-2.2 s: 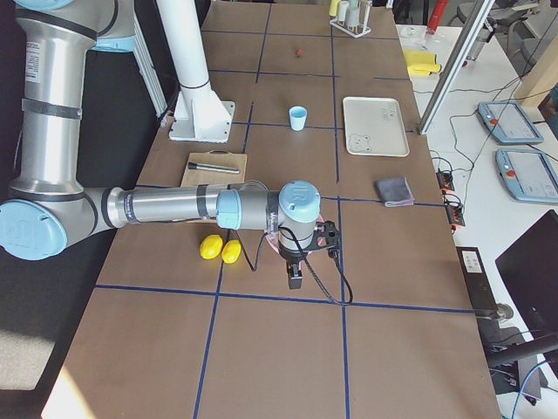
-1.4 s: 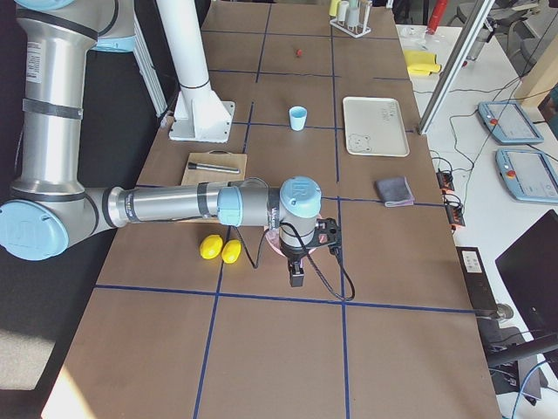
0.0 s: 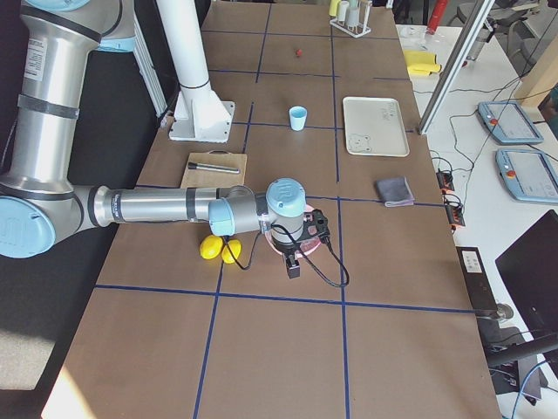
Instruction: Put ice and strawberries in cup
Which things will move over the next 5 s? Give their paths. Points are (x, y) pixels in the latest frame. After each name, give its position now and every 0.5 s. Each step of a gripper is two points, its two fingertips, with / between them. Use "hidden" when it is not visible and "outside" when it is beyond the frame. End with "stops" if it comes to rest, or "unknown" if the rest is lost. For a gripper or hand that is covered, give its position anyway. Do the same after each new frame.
clear ice cube: hidden hidden hidden (294, 237) (294, 237) (294, 237) (293, 235) (293, 233) (294, 214) (297, 174) (300, 134)
robot's right gripper: (283, 245)/(291, 272) (287, 223)/(294, 248) (283, 217)/(291, 238) (283, 220)/(291, 240) (283, 223)/(290, 241) (284, 224)/(291, 241) (286, 228)/(290, 240) (286, 232)/(289, 237) (283, 225)/(285, 230) (292, 193)/(294, 198) (298, 130)/(298, 135)

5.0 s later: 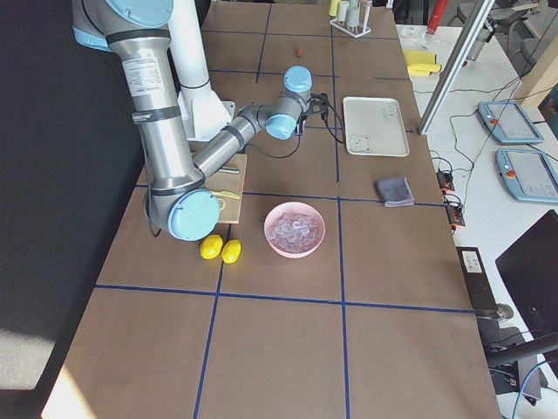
clear ice cube: (300, 132) (302, 116) (303, 105) hidden hidden hidden hidden hidden hidden hidden hidden
robot's right gripper: (298, 127)/(298, 132) (304, 103)/(304, 108) (302, 103)/(302, 107) (299, 107)/(299, 111) (299, 106)/(298, 112) (297, 100)/(295, 112) (304, 117)/(300, 135) (295, 166)/(295, 185) (289, 199)/(290, 218) (290, 212)/(291, 232) (290, 216)/(291, 232)

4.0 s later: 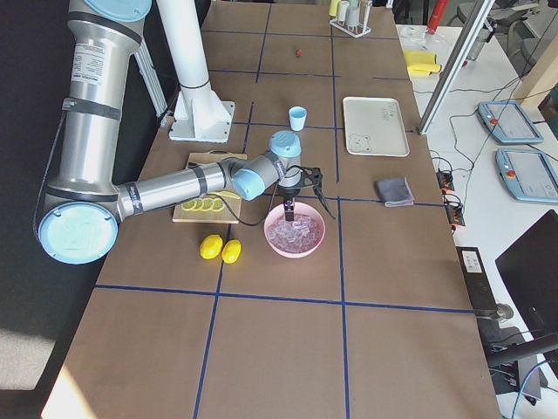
clear ice cube: (298, 230) (298, 230) (298, 230) (298, 230) (299, 222) (300, 213) (301, 205) (310, 166) (309, 139) (305, 117) (302, 100)
robot's right gripper: (290, 201)/(290, 221) (290, 213)/(291, 232) (291, 216)/(291, 232) (293, 218)/(293, 232) (292, 220)/(293, 232) (293, 223)/(293, 228) (297, 206)/(297, 211) (306, 166)/(306, 172) (306, 114)/(305, 119) (300, 97)/(298, 101) (299, 99)/(297, 103)

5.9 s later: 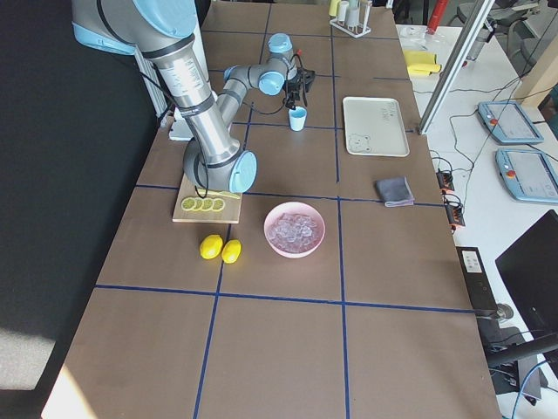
clear ice cube: (309, 231) (309, 231) (309, 231) (309, 231) (309, 231) (309, 231) (309, 231) (309, 231) (309, 231) (309, 231) (308, 213)
robot's right gripper: (298, 100)/(294, 109) (301, 99)/(295, 112) (306, 116)/(298, 134) (312, 150)/(306, 168) (308, 187)/(305, 207) (307, 213)/(304, 233) (306, 219)/(303, 236) (307, 221)/(304, 237) (307, 223)/(305, 235) (306, 227)/(305, 233) (307, 223)/(306, 228)

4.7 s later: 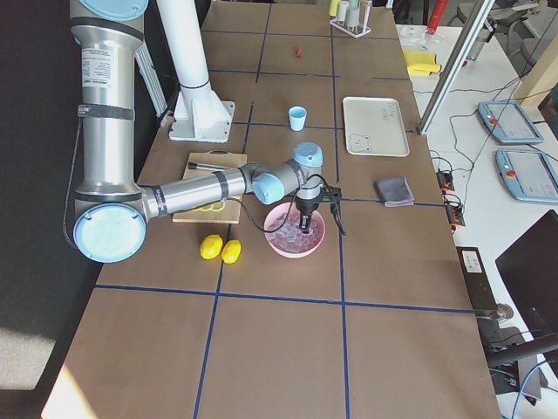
clear ice cube: (309, 231) (306, 195) (304, 159) (301, 125) (296, 105) hidden hidden hidden hidden hidden hidden
robot's left gripper: outside/(301, 0) outside/(301, 0) outside/(301, 0) outside/(301, 1) outside/(301, 1) outside/(301, 1) outside/(301, 0) outside/(301, 0) (306, 3)/(304, 9) (304, 22)/(303, 29) (300, 41)/(299, 50)
robot's right gripper: (307, 227)/(306, 232) (307, 213)/(306, 218) (308, 168)/(307, 173) (299, 119)/(297, 124) (295, 101)/(293, 105) (295, 103)/(294, 107) (296, 104)/(294, 108) (301, 101)/(296, 112) (304, 127)/(298, 146) (299, 161)/(296, 182) (296, 169)/(295, 191)

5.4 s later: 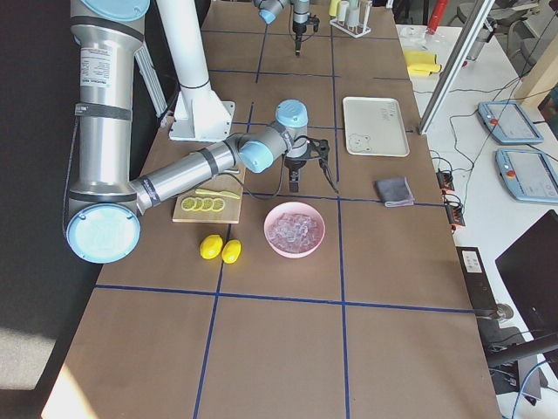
red strawberry: (298, 53) (298, 53) (298, 53) (298, 53) (298, 53) (298, 53) (299, 56) (300, 62) (302, 68) hidden hidden
robot's left gripper: (297, 47)/(296, 56) (297, 48)/(296, 57) (299, 48)/(298, 56) (300, 48)/(299, 56) (300, 49)/(299, 56) (299, 50)/(298, 57) (298, 52)/(298, 56) (298, 52)/(298, 55) (301, 68)/(302, 70) (294, 98)/(295, 101) (297, 106)/(299, 108)

